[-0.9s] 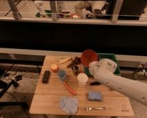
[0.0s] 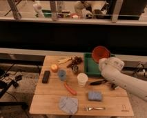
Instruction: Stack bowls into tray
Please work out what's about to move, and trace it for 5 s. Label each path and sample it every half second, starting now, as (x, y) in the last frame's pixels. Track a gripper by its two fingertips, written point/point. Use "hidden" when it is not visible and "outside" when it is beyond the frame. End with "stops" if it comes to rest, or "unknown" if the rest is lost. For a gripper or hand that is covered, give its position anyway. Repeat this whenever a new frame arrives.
red bowl: (101, 55) (105, 59) (101, 58) (100, 57) (100, 57) (101, 58) stops
robot's right gripper: (100, 62)/(100, 62) (104, 66)/(104, 65) (98, 64)/(98, 63) (99, 63)/(99, 63) (99, 64)/(99, 63) stops

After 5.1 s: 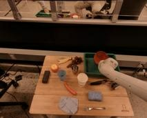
red bowl: (101, 58) (101, 59) (102, 61) (102, 62) stops
robot's right gripper: (99, 64)/(100, 64) (99, 67)/(100, 61) (98, 70)/(101, 58) (98, 71)/(101, 58) (98, 71)/(101, 57) (98, 71)/(101, 58) (99, 70)/(101, 57) (99, 68)/(103, 55) (100, 66)/(103, 53) (101, 64)/(105, 50) (101, 64)/(105, 50)

